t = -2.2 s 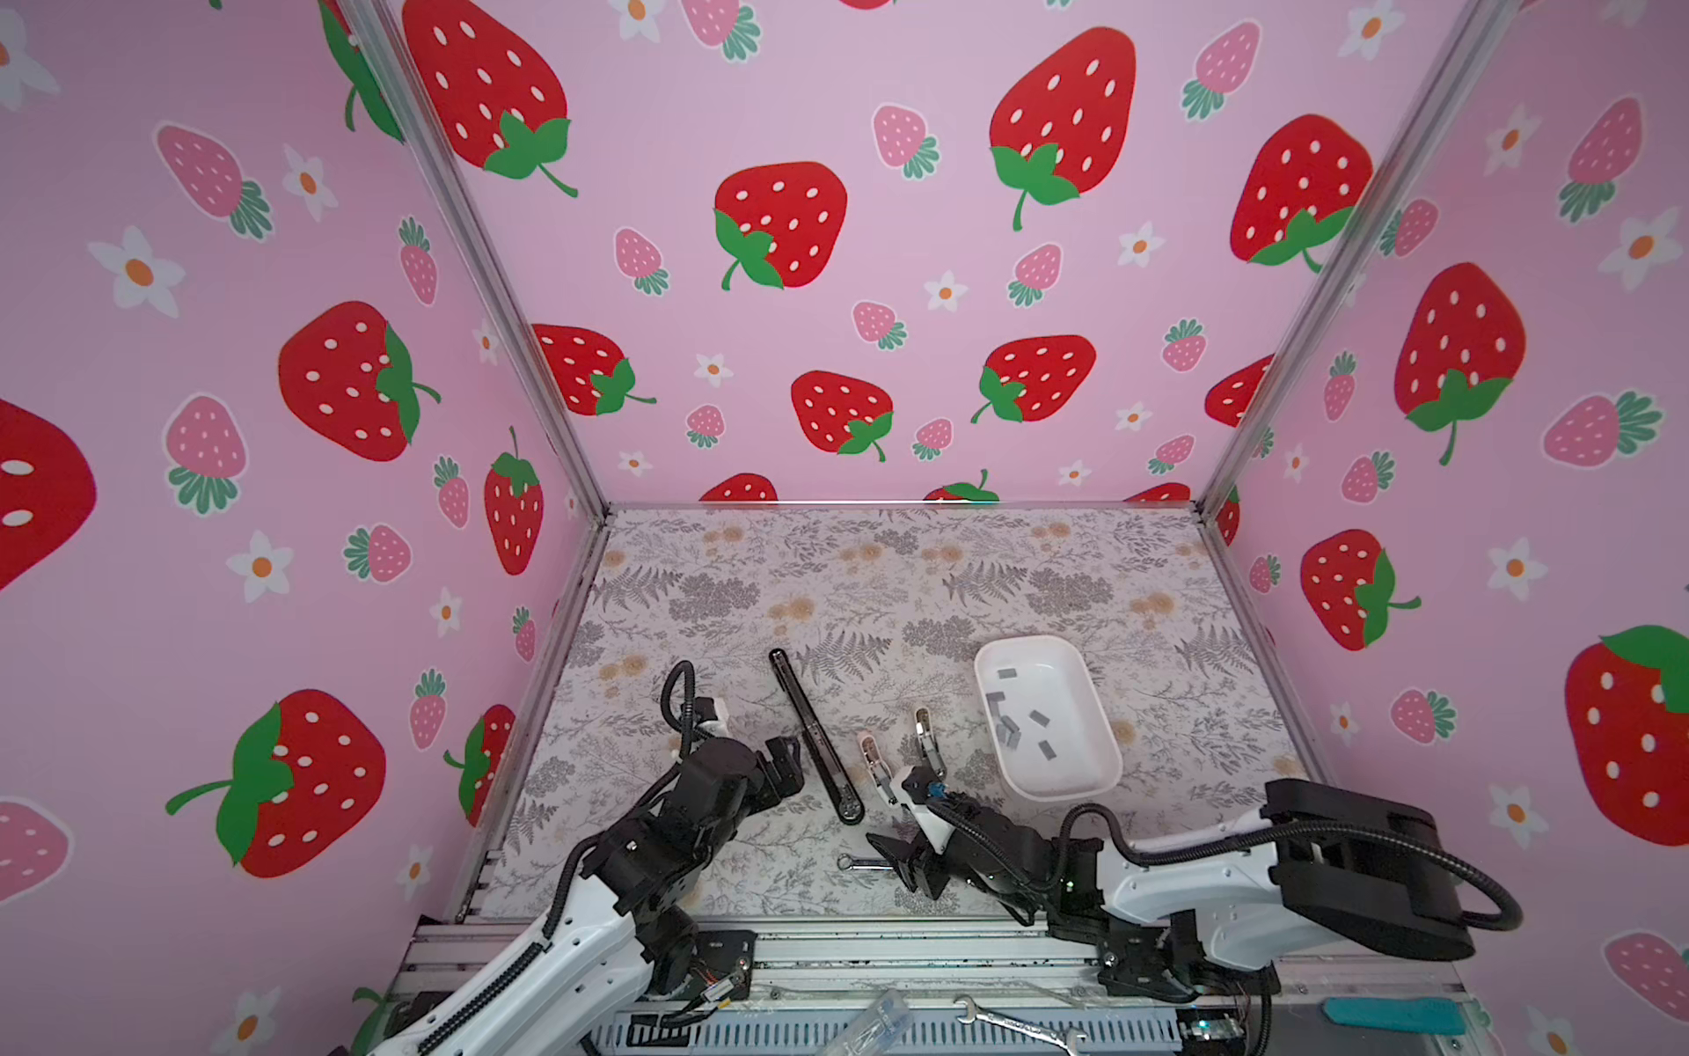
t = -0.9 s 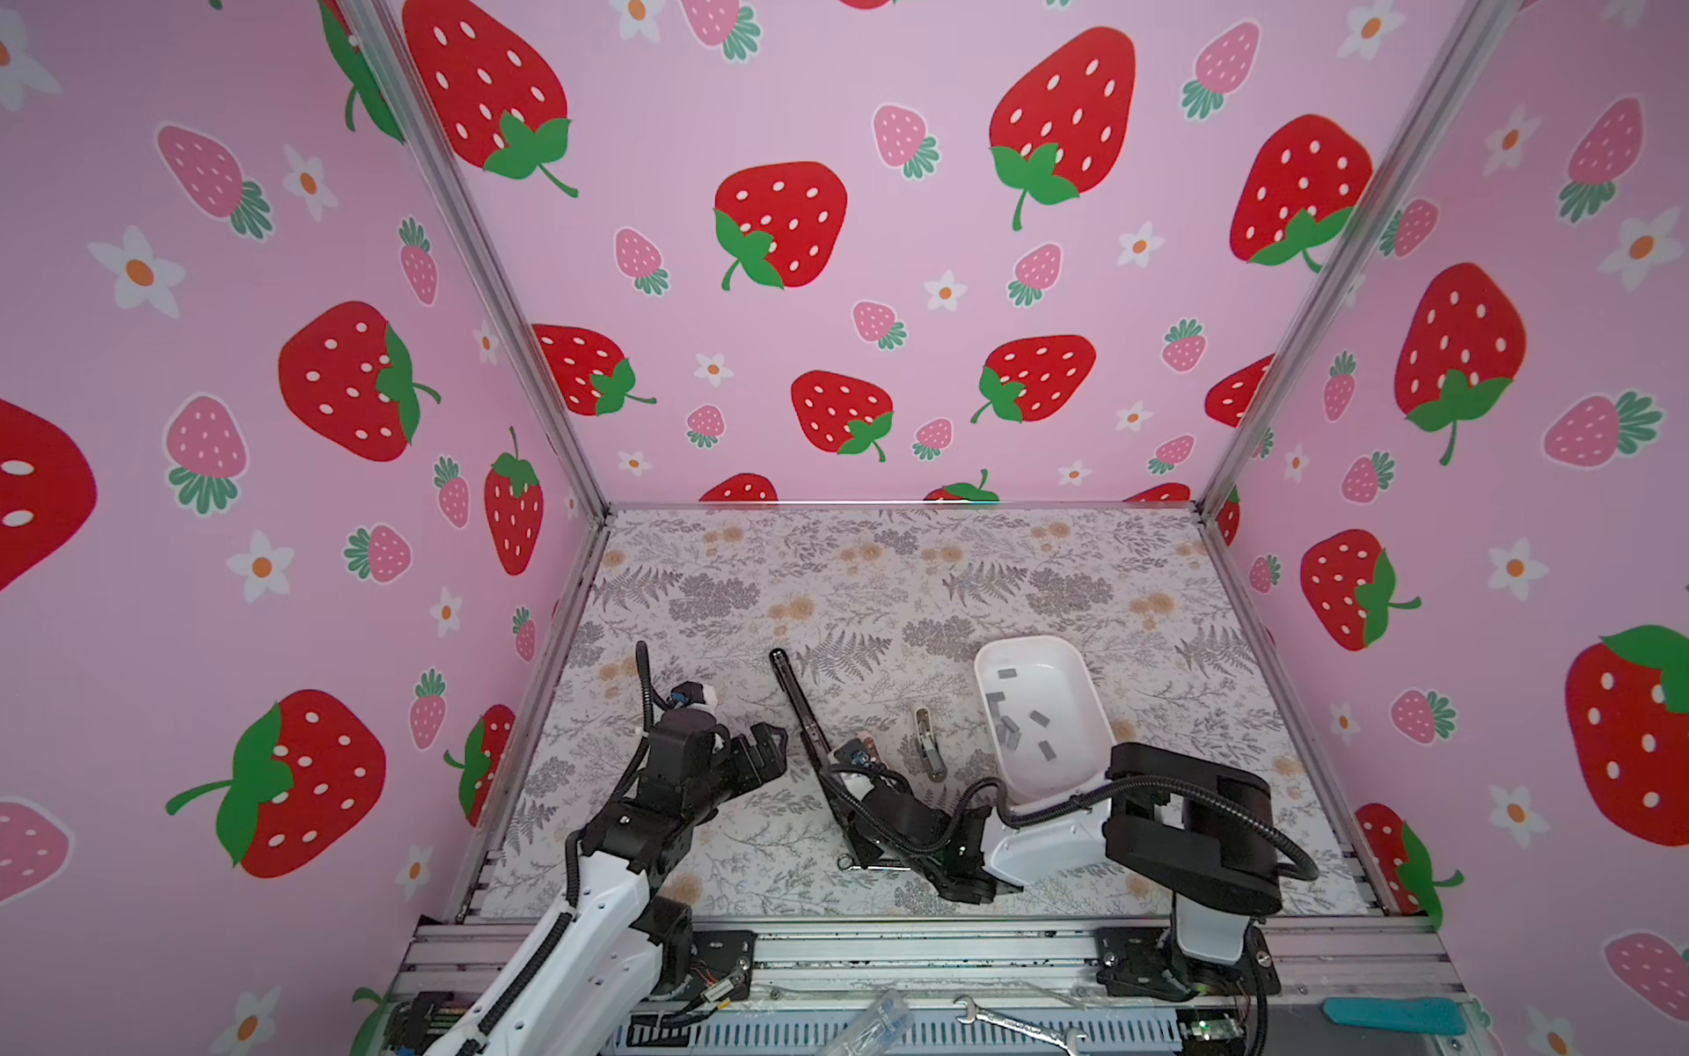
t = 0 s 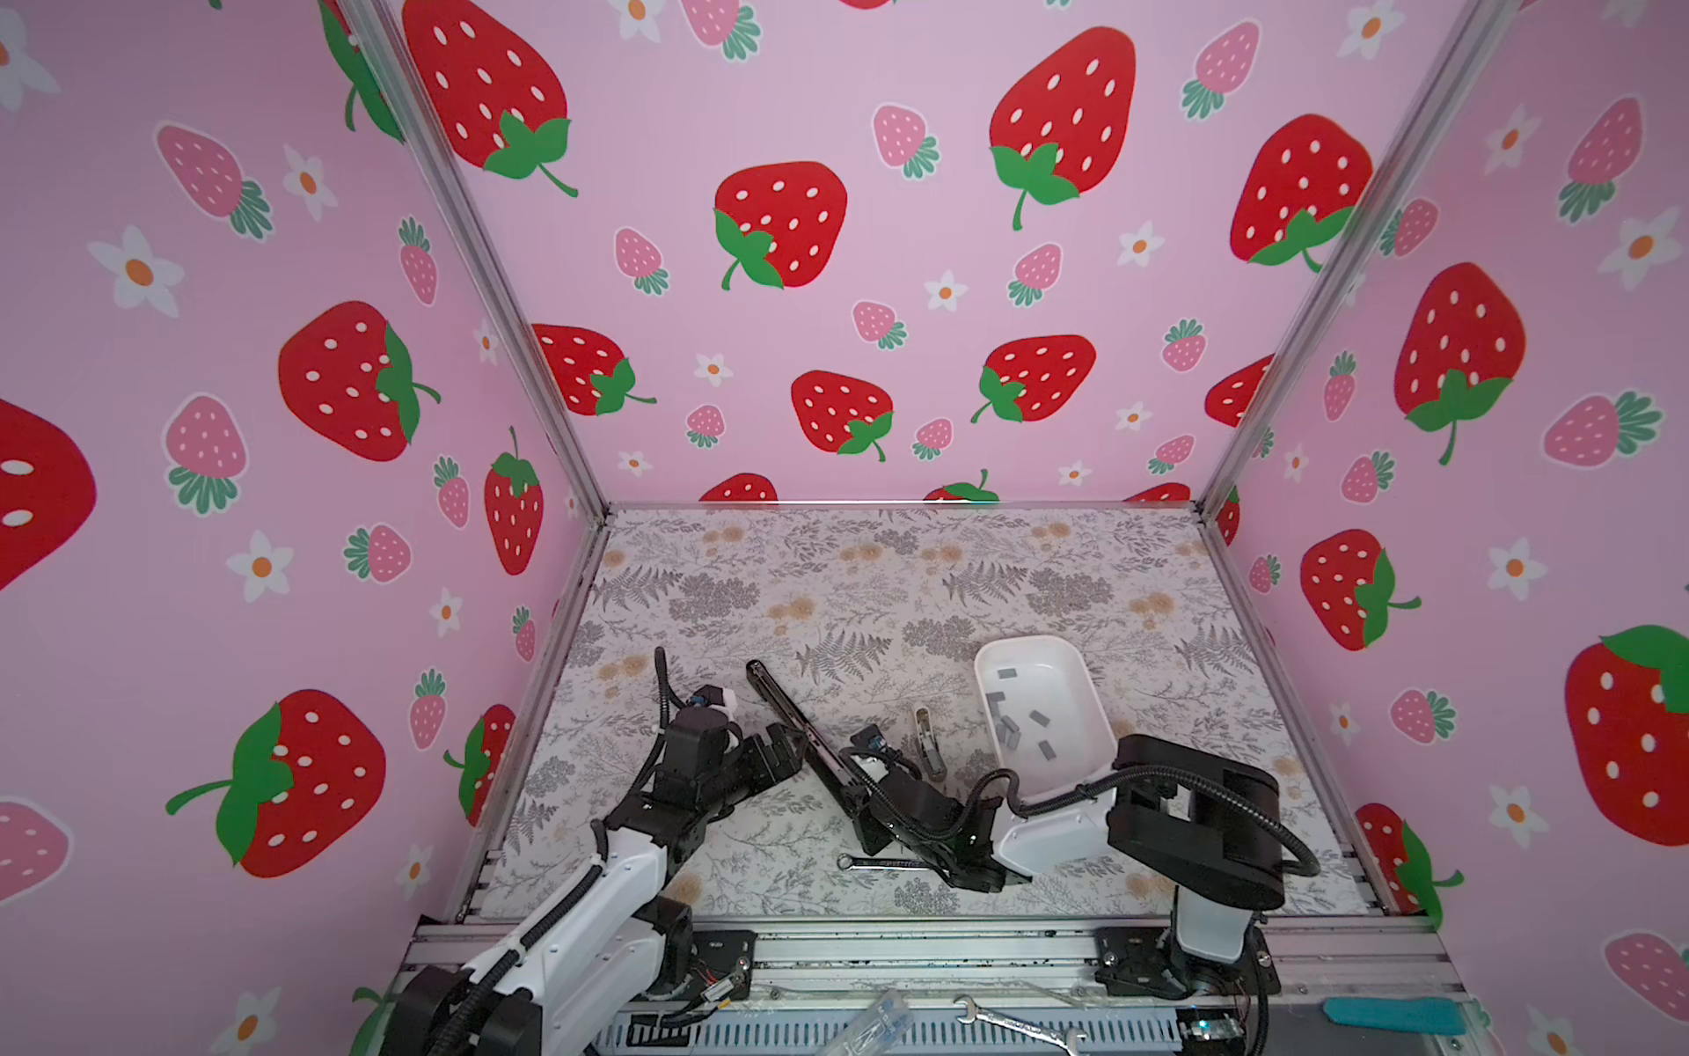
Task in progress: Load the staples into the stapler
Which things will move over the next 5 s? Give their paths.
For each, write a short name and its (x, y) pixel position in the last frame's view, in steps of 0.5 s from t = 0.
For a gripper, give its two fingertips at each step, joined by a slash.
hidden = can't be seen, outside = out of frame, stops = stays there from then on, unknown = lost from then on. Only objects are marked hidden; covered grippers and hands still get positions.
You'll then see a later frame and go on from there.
large black stapler: (810, 747) (808, 758) (811, 758) (814, 760) (821, 772) (828, 785) (836, 797) (846, 809) stops
robot's left gripper: (757, 761)/(803, 737) (764, 744)/(809, 718) (762, 706)/(798, 680) (769, 694)/(798, 674) (783, 686)/(809, 678) (801, 699)/(822, 702) (812, 718)/(833, 727) (823, 735)/(850, 755) (823, 739)/(859, 771) (822, 734)/(861, 771) (805, 728)/(852, 762)
robot's right gripper: (844, 793)/(852, 788) (842, 806)/(849, 801) (845, 812)/(852, 806) (854, 812)/(861, 807) (859, 819)/(866, 813) (859, 819)/(866, 813) (863, 825)/(869, 818) (859, 825)/(866, 818) (855, 824)/(862, 817) (853, 823)/(860, 816) (843, 816)/(850, 809)

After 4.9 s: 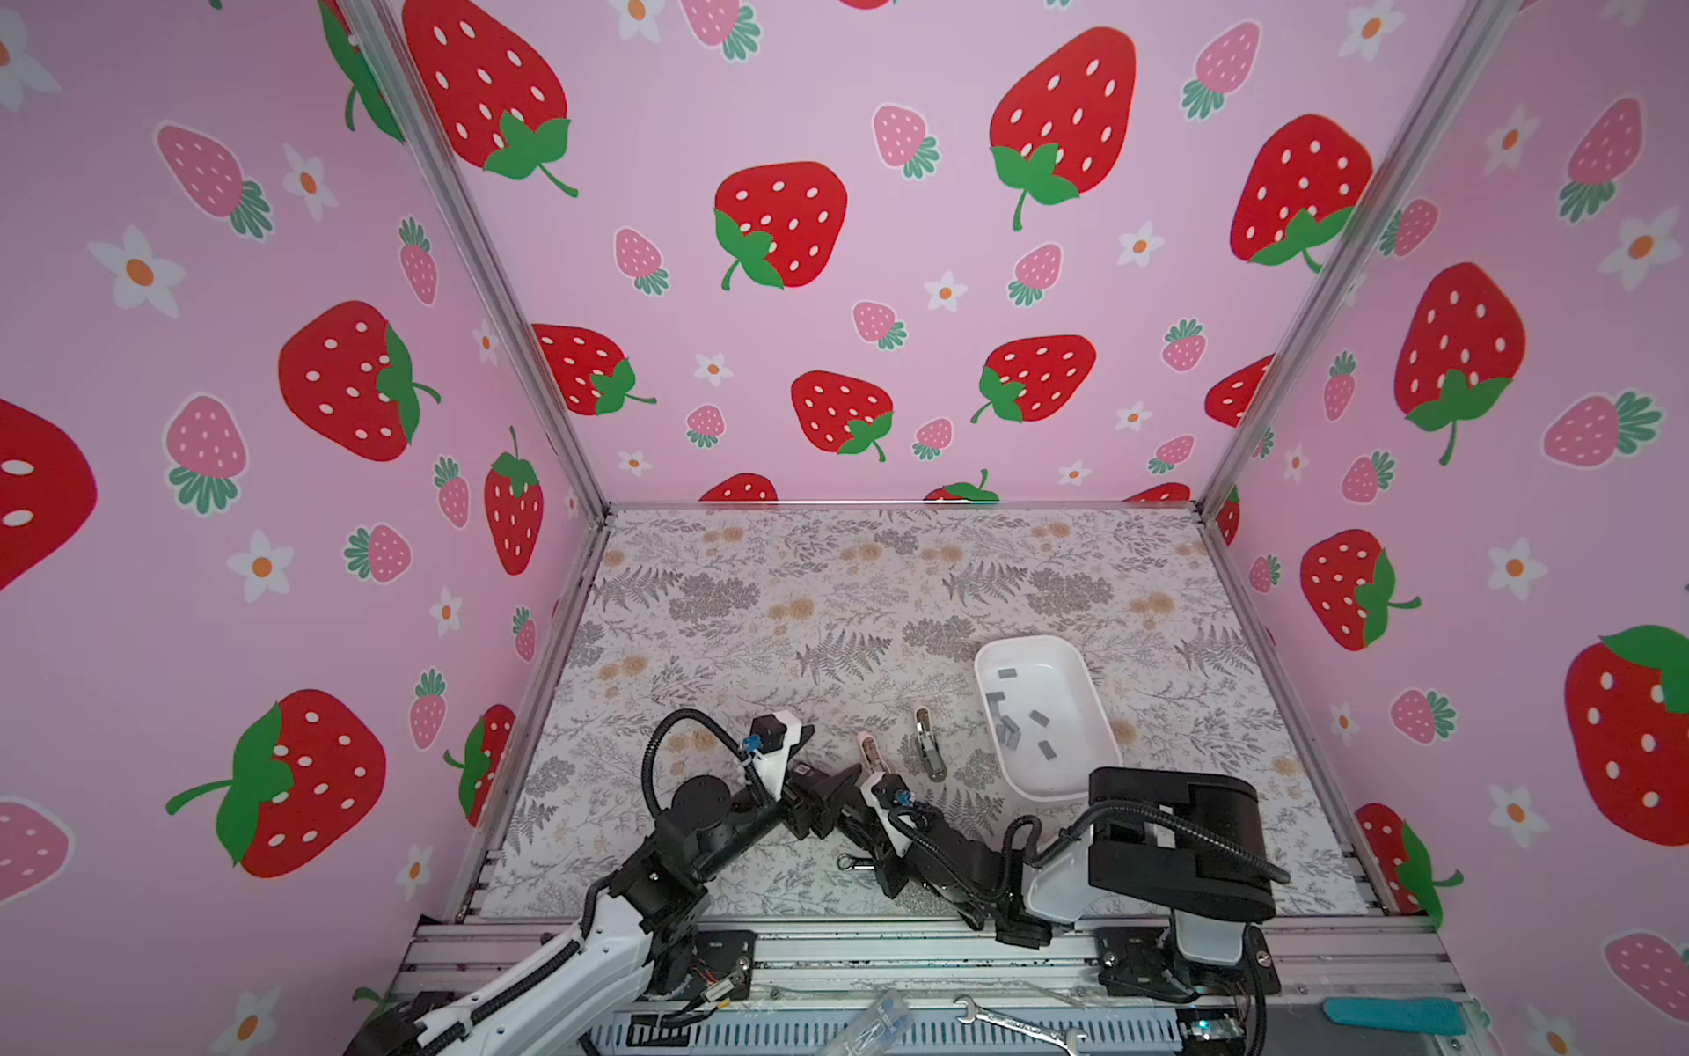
large black stapler: (850, 818) (837, 803) (837, 800) (834, 801) (830, 802) (826, 801) (814, 796) (797, 789) stops
robot's left gripper: (814, 729)/(858, 768) (769, 735)/(824, 742) (760, 755)/(816, 753) (762, 756)/(818, 754) (766, 757)/(820, 754) (764, 757)/(817, 755) (761, 757)/(815, 754) (758, 748)/(810, 744) (742, 745)/(795, 737) (729, 758)/(776, 743) (743, 756)/(788, 743)
robot's right gripper: (850, 821)/(856, 815) (836, 816)/(855, 800) (841, 796)/(855, 784) (834, 794)/(840, 788) (831, 793)/(837, 788) (830, 798)/(834, 795) (822, 797)/(825, 794) (830, 813)/(833, 811) (833, 799)/(840, 794) (796, 798)/(807, 787) (788, 801)/(798, 792)

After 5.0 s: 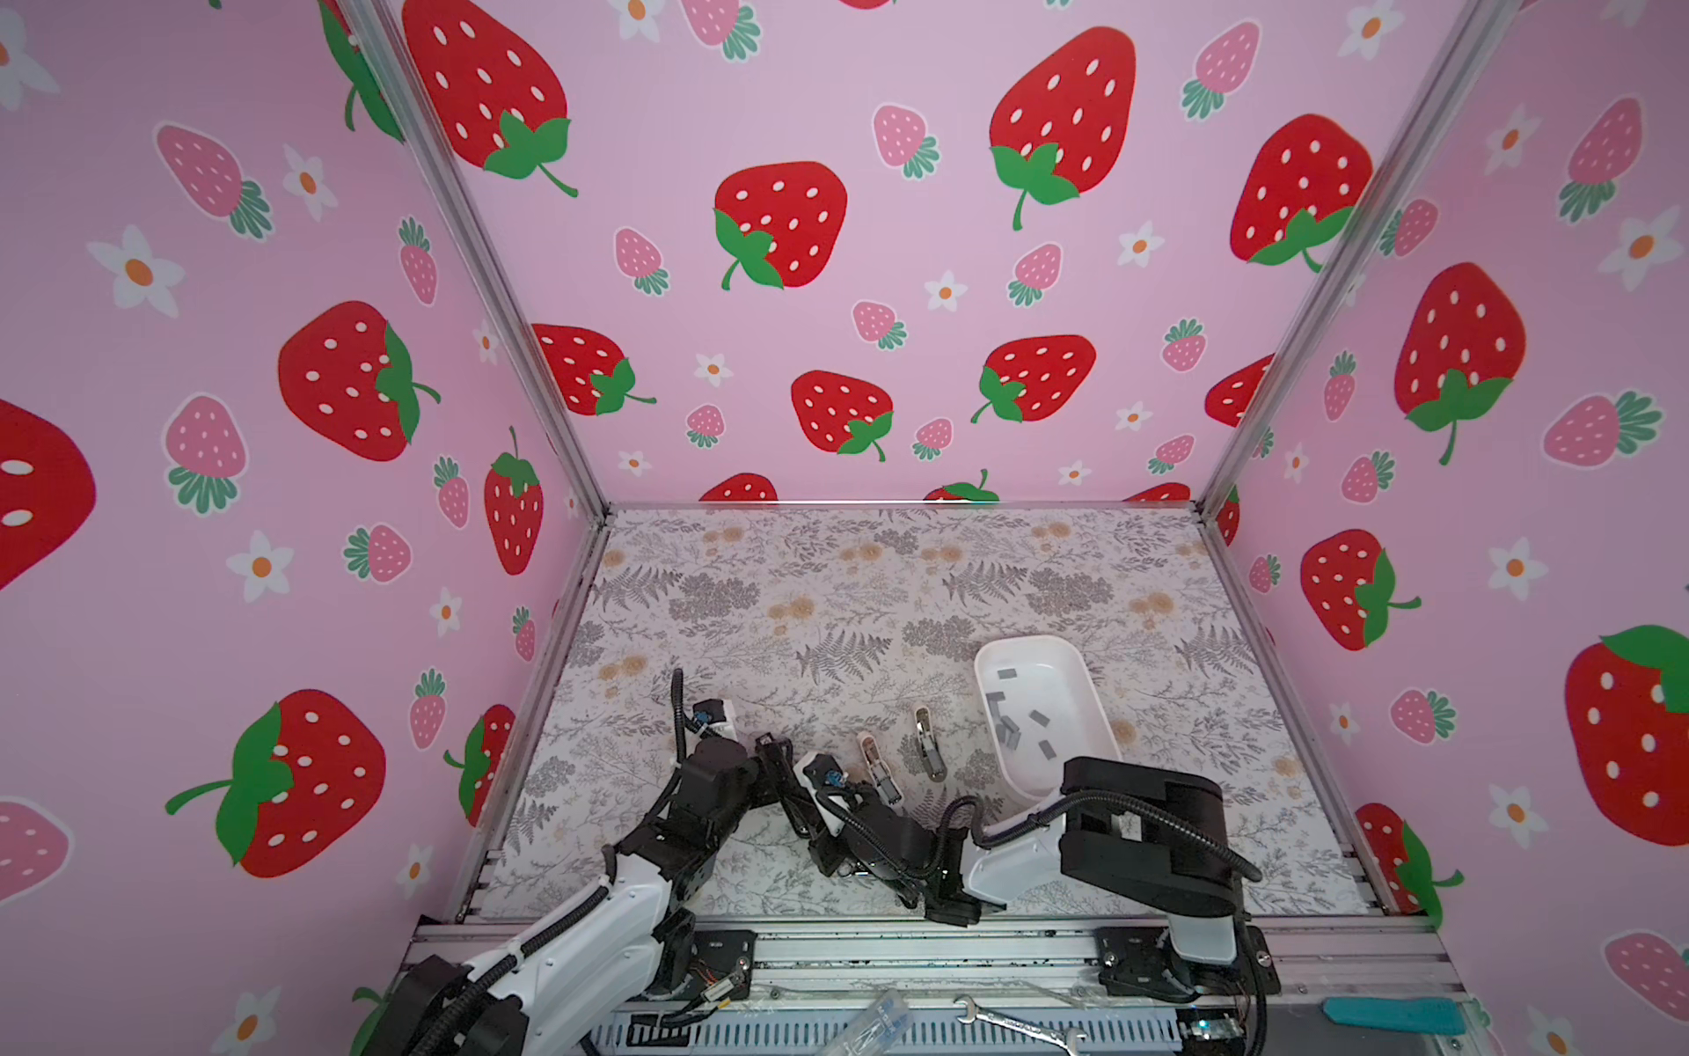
robot's left gripper: (743, 756)/(788, 743) (747, 753)/(788, 739) (747, 750)/(789, 736) (745, 729)/(790, 716) (747, 711)/(795, 704) (807, 733)/(854, 741) (806, 724)/(853, 730) (793, 712)/(842, 714) (777, 713)/(826, 710) (805, 721)/(853, 726) (831, 729)/(865, 739)
robot's right gripper: (788, 801)/(798, 792) (785, 800)/(793, 793) (784, 801)/(791, 795) (792, 796)/(807, 782) (876, 795)/(895, 781) (911, 798)/(931, 785) (890, 809)/(910, 793) (881, 805)/(900, 790) stops

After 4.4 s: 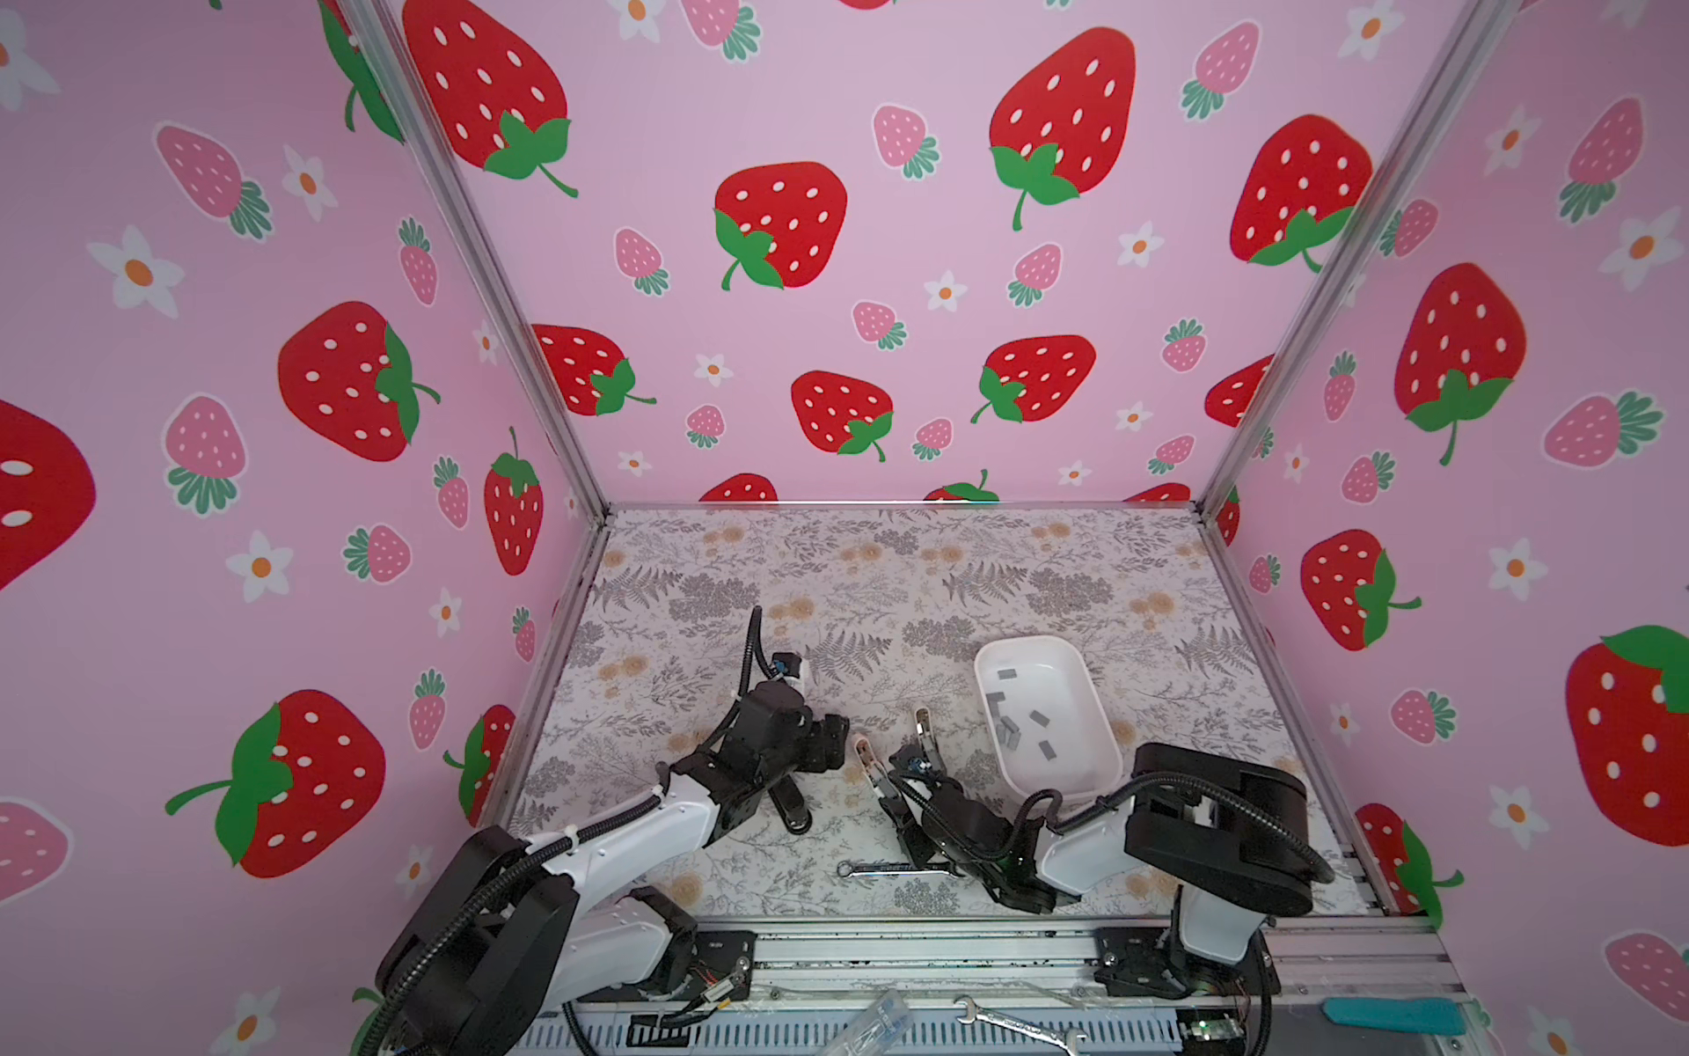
robot's left gripper: (799, 720)/(847, 723) (824, 727)/(866, 737) (854, 744)/(881, 757) (870, 763)/(896, 782) (853, 749)/(882, 765) (845, 747)/(874, 762) stops

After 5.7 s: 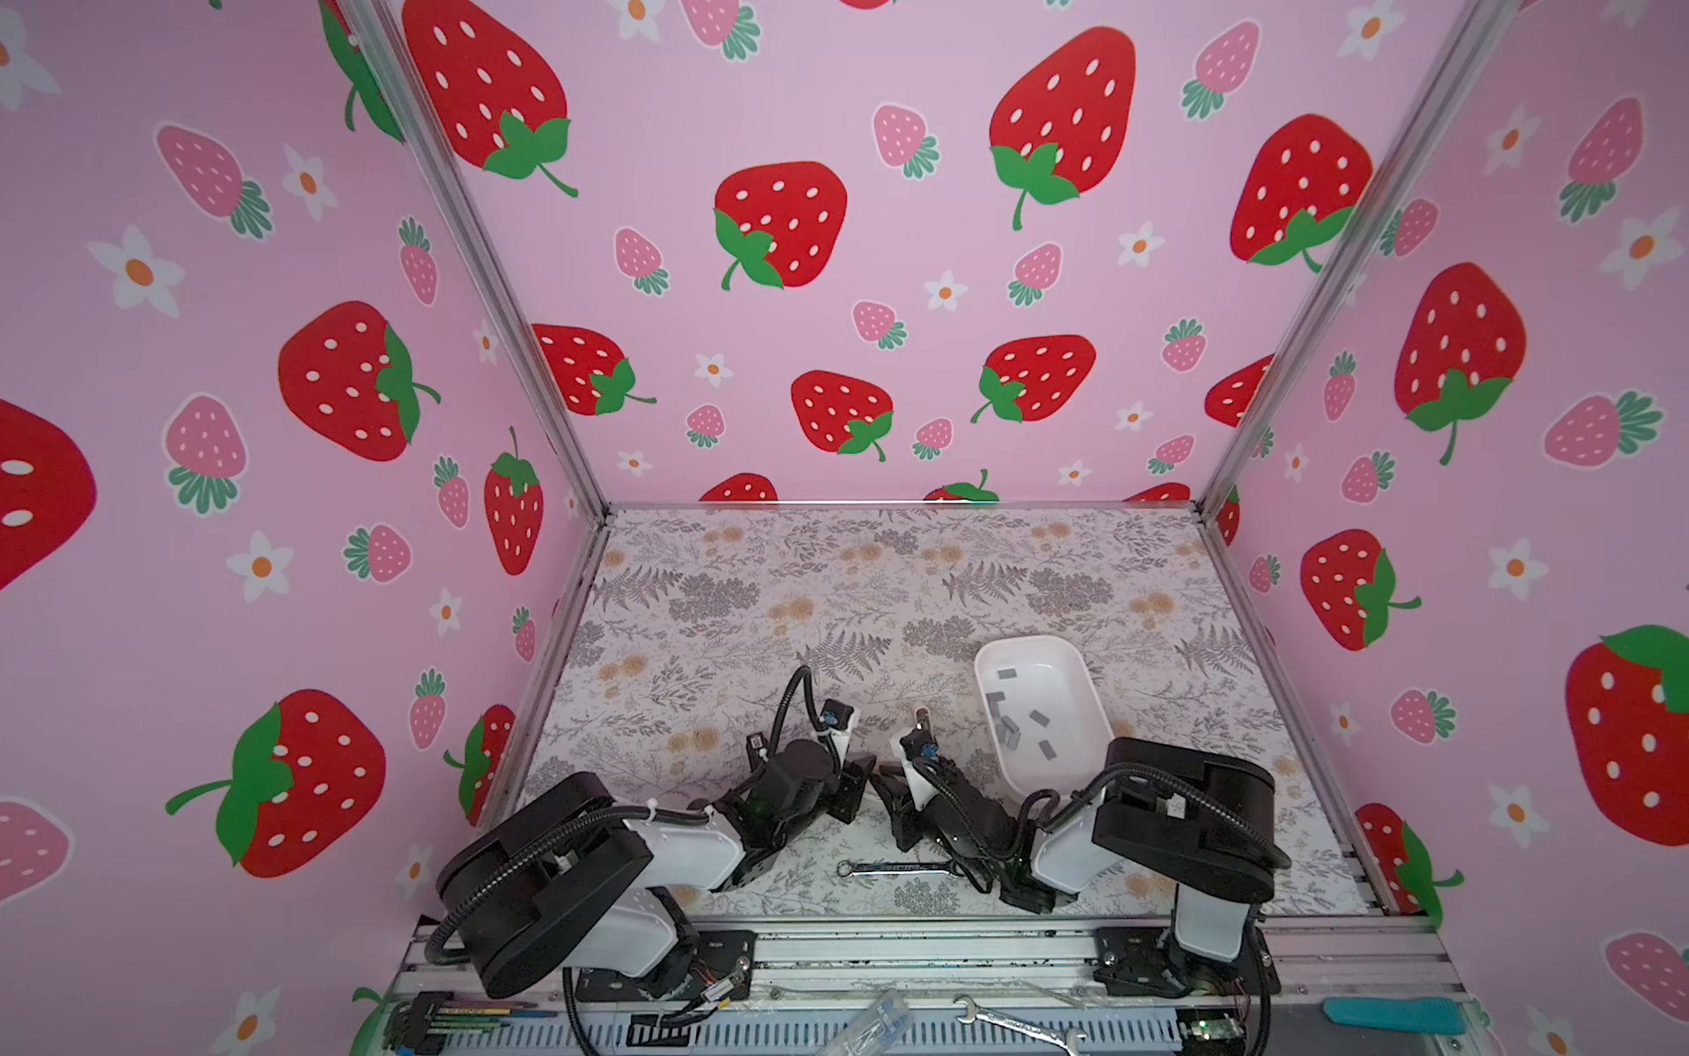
robot's left gripper: (851, 749)/(875, 762) (843, 740)/(870, 753) (818, 709)/(873, 728) (812, 699)/(869, 713) (806, 703)/(860, 708) (827, 704)/(876, 710) (860, 705)/(906, 721) (880, 717)/(924, 741) (882, 723)/(925, 749) stops
robot's right gripper: (872, 784)/(880, 778) (869, 780)/(881, 771) (918, 775)/(941, 763) (921, 782)/(947, 770) (913, 773)/(930, 765) stops

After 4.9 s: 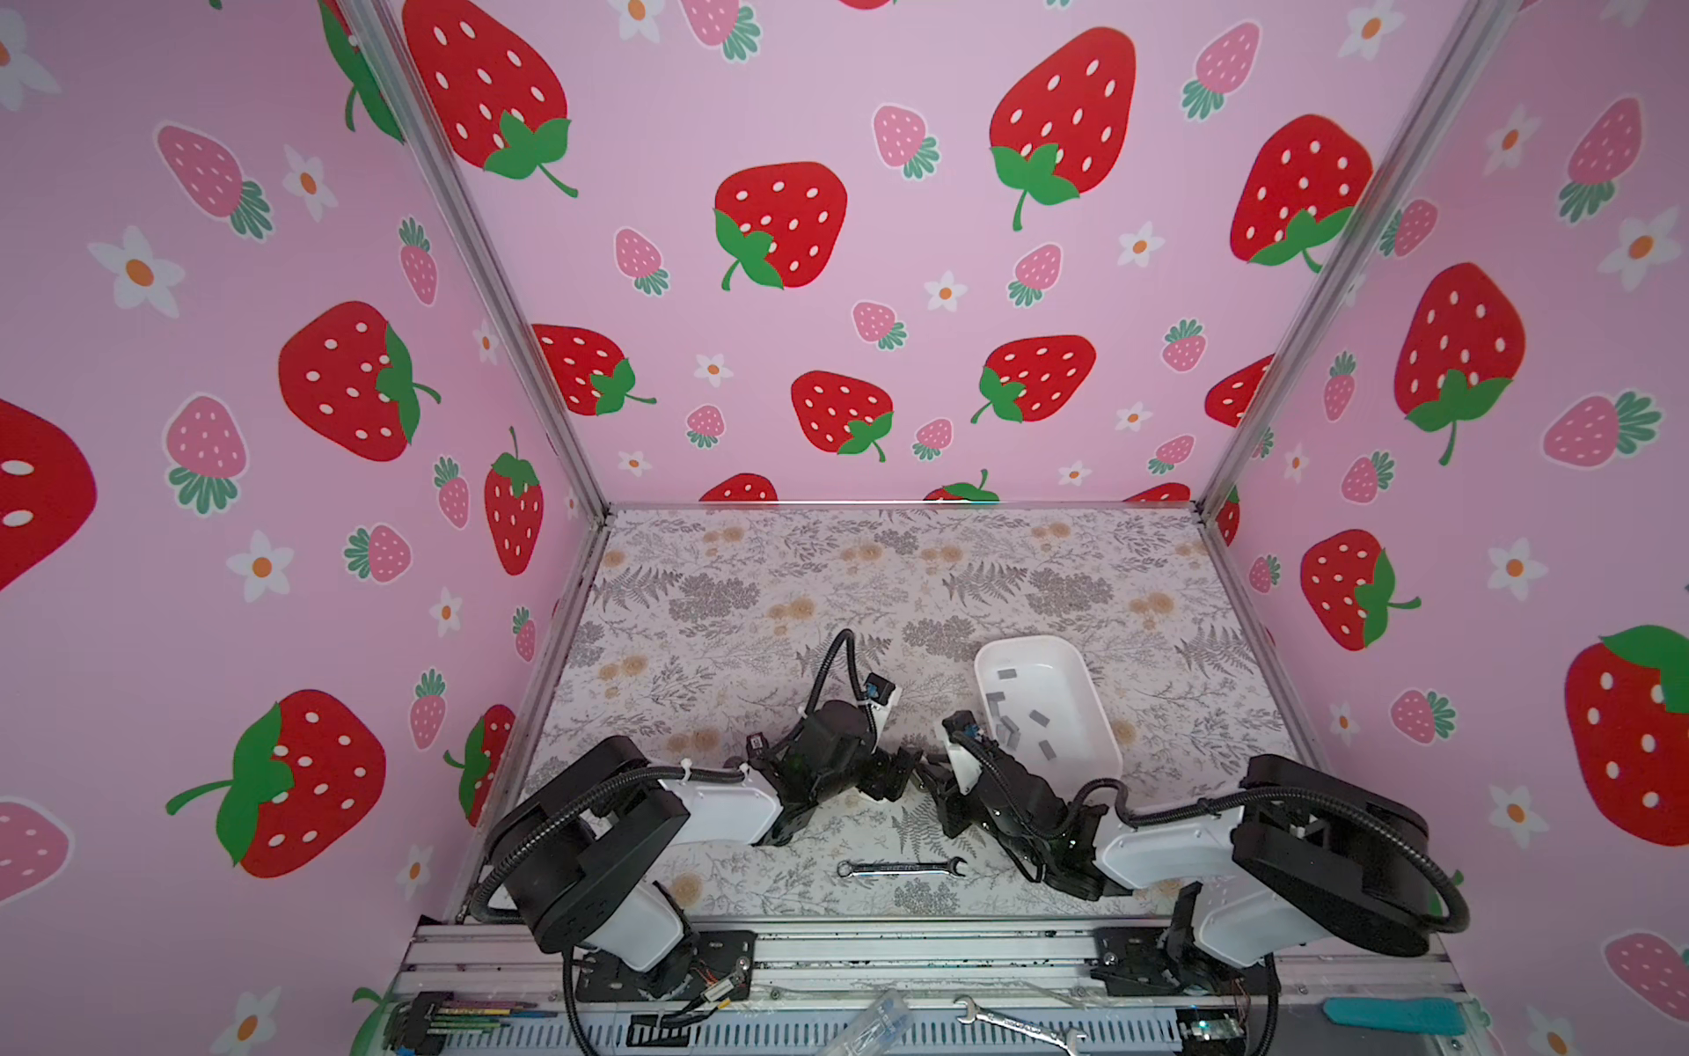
robot's left gripper: (879, 727)/(921, 754) (877, 730)/(918, 757) (873, 732)/(914, 760) (872, 736)/(913, 765) (872, 734)/(913, 762) (874, 731)/(915, 759) (867, 725)/(910, 754) (802, 656)/(868, 672) (681, 640)/(754, 630) (628, 699)/(693, 681) (642, 676)/(705, 661)
robot's right gripper: (916, 768)/(927, 762) (916, 770)/(924, 765) (914, 770)/(923, 765) (914, 773)/(924, 767) (913, 771)/(923, 765) (915, 769)/(924, 764) (911, 763)/(929, 753) (927, 664)/(991, 659) (1125, 601)/(1201, 629) (1154, 666)/(1223, 693) (1119, 634)/(1184, 647)

